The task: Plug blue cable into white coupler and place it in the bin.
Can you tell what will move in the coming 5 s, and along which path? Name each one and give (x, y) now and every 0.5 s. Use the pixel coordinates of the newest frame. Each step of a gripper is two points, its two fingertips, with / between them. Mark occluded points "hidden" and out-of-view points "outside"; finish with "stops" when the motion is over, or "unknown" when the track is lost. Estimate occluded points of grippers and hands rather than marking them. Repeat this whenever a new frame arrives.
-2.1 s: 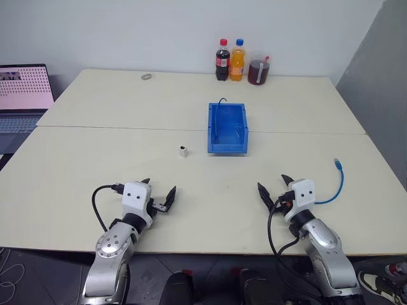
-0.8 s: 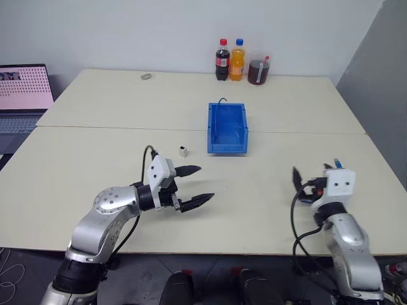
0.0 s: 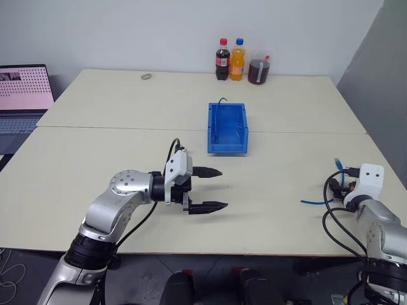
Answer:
blue network cable: (336, 190) (338, 192) (335, 191) (297, 184) (245, 193) (245, 198) (245, 198) (245, 198) (250, 190) (264, 171) (278, 155)
left gripper: (223, 173)/(228, 204) (222, 173)/(228, 203) (217, 174)/(223, 204) (191, 184)/(198, 210) (173, 188)/(182, 212) (181, 184)/(188, 208) (189, 189)/(193, 205) (196, 194)/(198, 202) (202, 191)/(203, 196) (210, 178)/(211, 183) (216, 167)/(218, 171)
right gripper: (329, 179)/(353, 182) (339, 179)/(345, 180) (331, 176)/(335, 176) (277, 173)/(278, 170) (224, 191)/(225, 183) (229, 207)/(228, 182) (228, 209)/(230, 182) (228, 211)/(232, 181) (228, 206)/(235, 178) (226, 197)/(237, 175) (225, 181)/(238, 165)

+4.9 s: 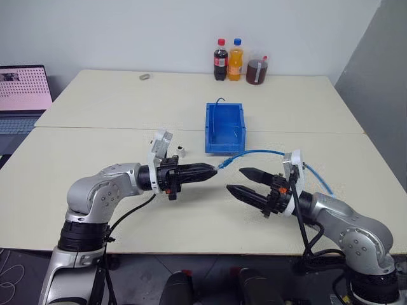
blue network cable: (277, 156) (281, 152) (278, 155) (277, 153) (278, 151) (280, 150) (280, 150) (279, 151) (288, 156) (293, 175) (276, 175)
white coupler: (181, 151) (179, 152) (179, 152) (179, 152) (180, 152) (181, 151) (181, 151) (182, 149) (189, 163) (207, 191) (207, 194)
left gripper: (216, 167)/(218, 172) (216, 165)/(218, 170) (214, 168)/(216, 172) (213, 168)/(216, 175) (193, 160)/(203, 168) (172, 152)/(190, 162) (176, 148)/(192, 156) (184, 147)/(193, 151) (196, 161)/(201, 167) (218, 192)/(218, 201) (217, 195)/(218, 204)
right gripper: (226, 186)/(239, 169) (220, 161)/(231, 149) (221, 159)/(226, 153) (221, 160)/(224, 157) (224, 157)/(227, 154) (227, 154)/(230, 151) (227, 154)/(229, 151) (226, 156)/(228, 152) (231, 161)/(234, 158) (231, 187)/(233, 182) (221, 189)/(222, 185)

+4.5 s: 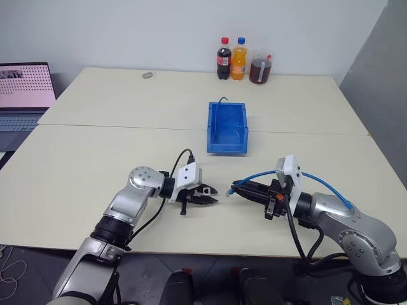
blue network cable: (293, 175) (276, 175) (258, 174) (251, 172) (245, 170) (242, 170) (248, 169) (254, 169) (284, 125) (262, 91) (255, 102)
white coupler: (207, 191) (207, 194) (208, 197) (207, 198) (206, 198) (204, 199) (207, 200) (210, 200) (221, 149) (222, 119) (225, 134)
left gripper: (218, 192)/(218, 201) (217, 195)/(218, 204) (216, 199)/(218, 208) (215, 200)/(217, 209) (214, 200)/(217, 209) (212, 201)/(215, 211) (210, 196)/(212, 213) (207, 192)/(208, 216) (189, 158)/(199, 182) (185, 121)/(204, 139) (179, 122)/(198, 139)
right gripper: (231, 187)/(233, 182) (221, 189)/(222, 185) (211, 191)/(212, 187) (207, 192)/(207, 187) (203, 193)/(204, 189) (201, 194)/(202, 189) (206, 193)/(207, 188) (210, 192)/(211, 187) (227, 139)/(229, 135) (225, 107)/(227, 104) (254, 135)/(261, 114)

